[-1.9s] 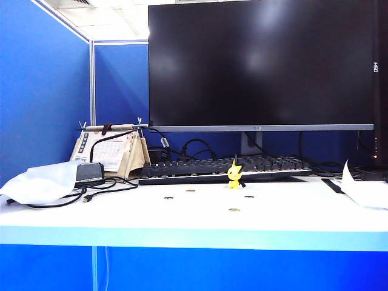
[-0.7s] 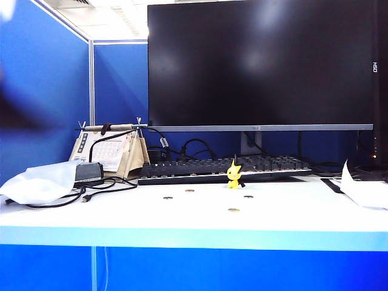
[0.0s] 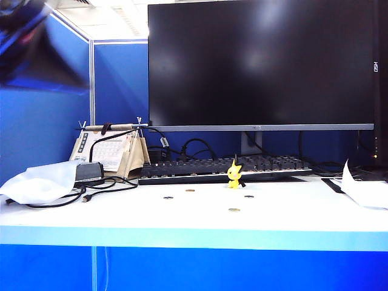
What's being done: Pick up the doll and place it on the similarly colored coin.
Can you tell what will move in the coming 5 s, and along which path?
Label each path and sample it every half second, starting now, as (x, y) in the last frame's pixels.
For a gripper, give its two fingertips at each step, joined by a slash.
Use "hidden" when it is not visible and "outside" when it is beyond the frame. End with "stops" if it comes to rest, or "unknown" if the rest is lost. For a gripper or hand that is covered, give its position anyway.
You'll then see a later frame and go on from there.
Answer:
robot's left gripper: (95, 86)/(96, 85) (100, 60)/(101, 60) (104, 65)/(104, 65) (106, 79)/(106, 79) (106, 80)/(106, 80) (104, 88)/(104, 87) (107, 79)/(108, 78) (107, 78)/(108, 78) (108, 76)/(109, 76) stops
robot's right gripper: outside outside outside (345, 87)/outside (249, 114)/(289, 126) (225, 130)/(258, 136) (218, 159)/(248, 164) (217, 163)/(246, 168) (216, 172)/(245, 177) (223, 171)/(238, 174) (225, 172)/(233, 174)

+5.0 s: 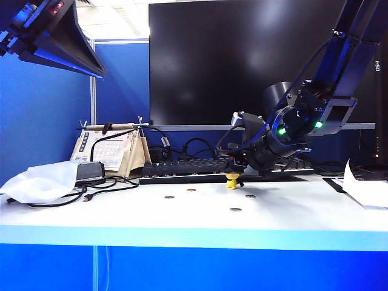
yellow Pichu doll: (233, 175) (219, 169) (201, 162) (189, 165) (192, 176) (194, 178) (195, 179) (195, 179) (189, 179) (181, 181) (181, 181)
gold coin: (190, 190) (190, 190) (190, 190) (190, 190) (190, 190) (190, 190) (190, 190) (190, 190) (185, 191) (179, 192) (174, 192)
robot's left gripper: (109, 75)/(109, 74) (109, 73)/(110, 73) (113, 65)/(113, 65) (113, 65)/(113, 65) (112, 67)/(113, 67) (112, 68)/(112, 68) (112, 69)/(112, 69) (112, 69)/(112, 69) (111, 70)/(112, 70) (110, 87)/(111, 87) (112, 85)/(112, 85)
robot's right gripper: (225, 172)/(233, 174) (215, 166)/(222, 169) (177, 150)/(184, 152) (183, 161)/(190, 162) (186, 172)/(194, 173) (184, 174)/(196, 175) (185, 178)/(198, 179) (184, 174)/(196, 175) (183, 178)/(195, 179) (170, 179)/(182, 180) (166, 166)/(184, 168)

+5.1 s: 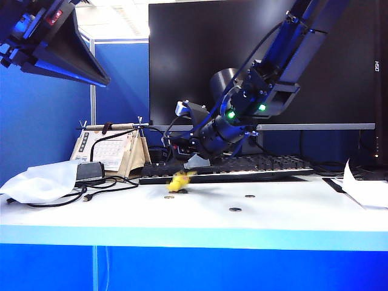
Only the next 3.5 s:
robot's left gripper: (113, 84)/(113, 83) (114, 79)/(115, 79) (102, 59)/(102, 59) outside outside outside outside outside
robot's right gripper: (166, 164)/(183, 167) (170, 148)/(187, 150) (198, 89)/(215, 95) (278, 27)/(300, 34) outside outside outside outside

